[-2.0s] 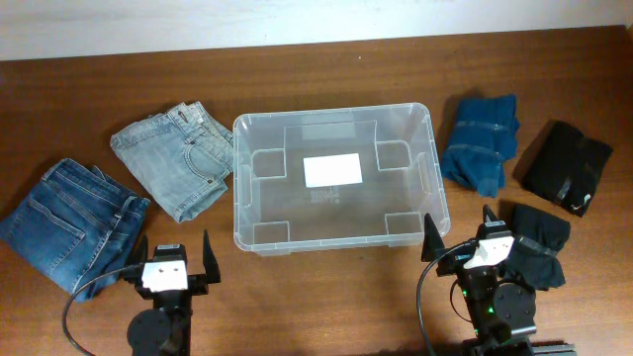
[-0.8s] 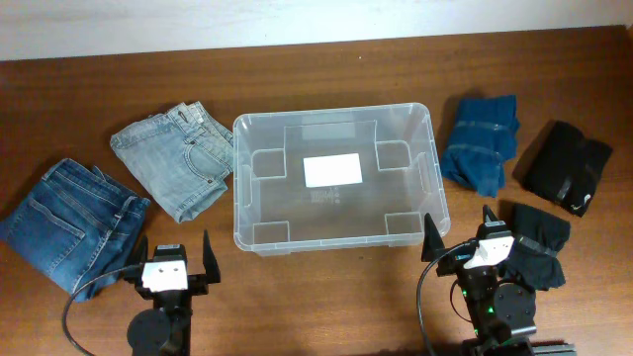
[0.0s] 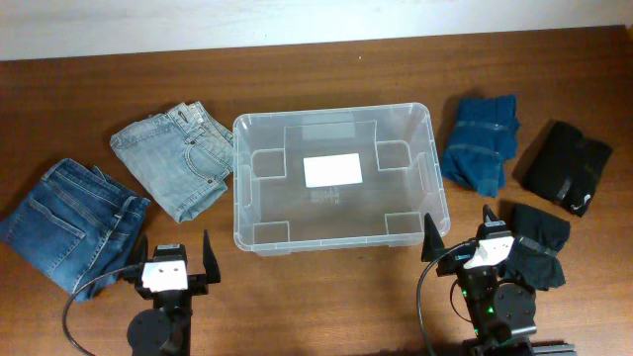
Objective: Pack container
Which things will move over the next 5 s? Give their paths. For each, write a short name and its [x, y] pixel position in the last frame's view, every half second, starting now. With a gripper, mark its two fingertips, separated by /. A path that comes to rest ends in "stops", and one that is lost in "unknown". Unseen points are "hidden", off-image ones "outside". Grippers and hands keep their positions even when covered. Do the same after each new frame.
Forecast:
right gripper: [427, 213]/[487, 205] [427, 213]/[487, 205] [428, 212]/[487, 204] [435, 208]/[496, 200] [459, 187]/[526, 184] [454, 163]/[506, 166] [441, 158]/[465, 168] [477, 136]/[488, 147] [519, 117]/[530, 129] [497, 104]/[508, 117] [497, 109]/[502, 121]

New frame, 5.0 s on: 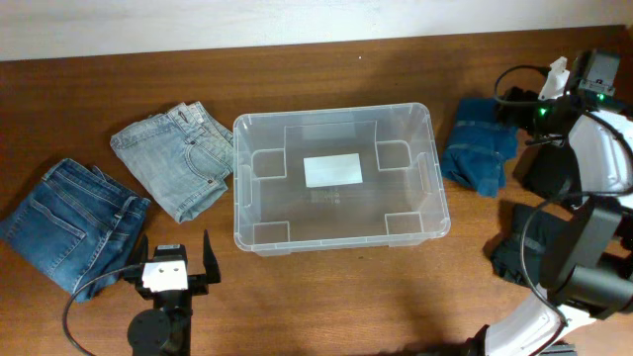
blue taped clothing bundle: [481, 144] [480, 144] [481, 144] [504, 130] [422, 119] [335, 155] [292, 176] [288, 186] [287, 190] stops
right gripper: [497, 109]/[502, 121] [482, 127]/[489, 135] [492, 130]/[494, 134] [515, 113]/[517, 118] [429, 109]/[431, 115] [333, 141]/[336, 146] [286, 155]/[289, 160] [278, 163]/[281, 168] [271, 167]/[279, 173] [268, 168]/[282, 176] [306, 153]/[318, 162]

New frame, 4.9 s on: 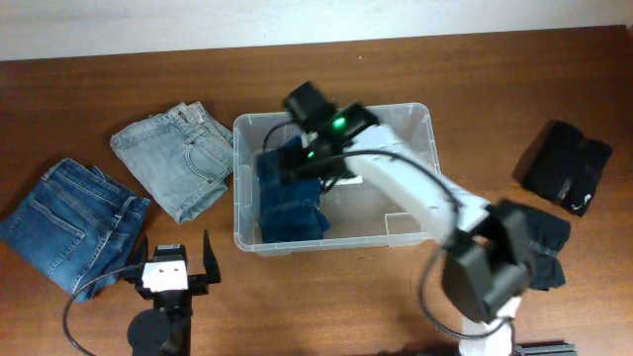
black taped clothing bundle: [568, 168] [568, 168] [568, 168] [568, 168] [568, 168] [568, 168] [567, 168] [557, 167] [559, 153] [549, 115] [475, 135]
right gripper: [277, 166]/[289, 174] [424, 102]/[434, 112] [580, 129]/[591, 140] [588, 147]/[597, 158] [589, 157]/[596, 168] [579, 156]/[586, 167] [578, 158]/[583, 166] [572, 161]/[575, 166] [576, 148]/[579, 153] [562, 105]/[565, 111] [485, 121]/[487, 127]

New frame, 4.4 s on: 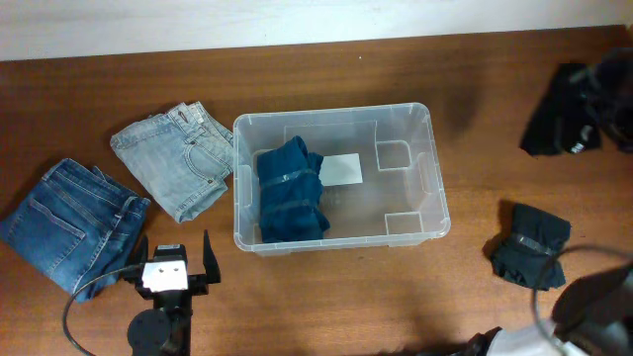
black taped clothing bundle: [564, 111] [490, 131] [416, 152] [342, 172] [345, 187] [352, 191] [357, 193] [358, 193] [359, 193] [356, 193] [353, 194]
right gripper: [578, 102]/[581, 108] [500, 118]/[503, 124] [423, 133]/[425, 139] [345, 149]/[347, 155] [347, 164]/[351, 170] [345, 169]/[353, 177] [344, 170]/[357, 180] [352, 169]/[363, 179] [360, 176]/[367, 183] [360, 185]/[365, 190] [388, 194]/[394, 201]

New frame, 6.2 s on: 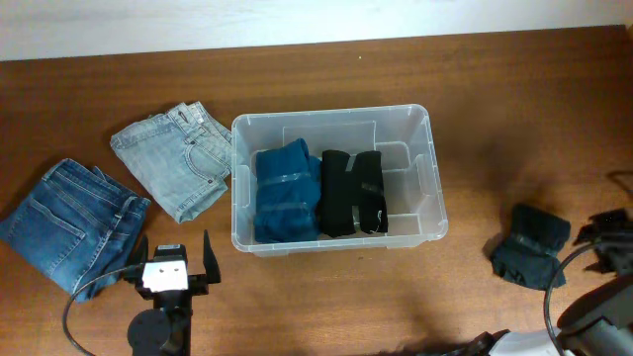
dark gray taped clothing bundle: [532, 247] [528, 245] [524, 242] [504, 221] [461, 174] [418, 126] [378, 147] [384, 168] [392, 173] stops
right gripper: [574, 240]/[586, 265] [558, 242]/[567, 260] [543, 243]/[548, 254] [517, 228]/[519, 234] [473, 186]/[475, 192] [429, 144]/[431, 150] [380, 147]/[383, 153] [377, 159]/[382, 167] [375, 151]/[388, 166] [381, 139]/[394, 154] [387, 140]/[397, 153]

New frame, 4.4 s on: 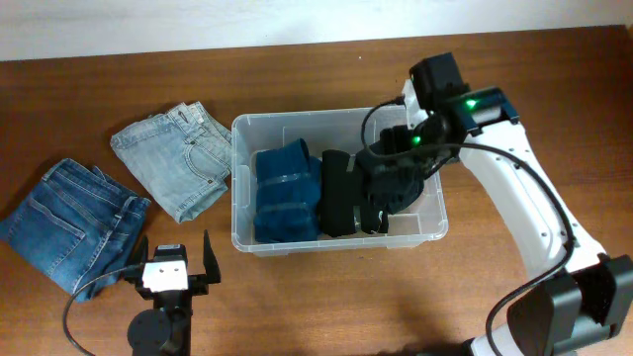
right gripper: [380, 139]/[393, 155] [388, 135]/[398, 149] [384, 159]/[393, 169] [381, 183]/[388, 189] [383, 148]/[391, 156] [369, 160]/[375, 166] [419, 115]/[425, 123] [502, 127]/[508, 134] [507, 128]/[513, 136] stops

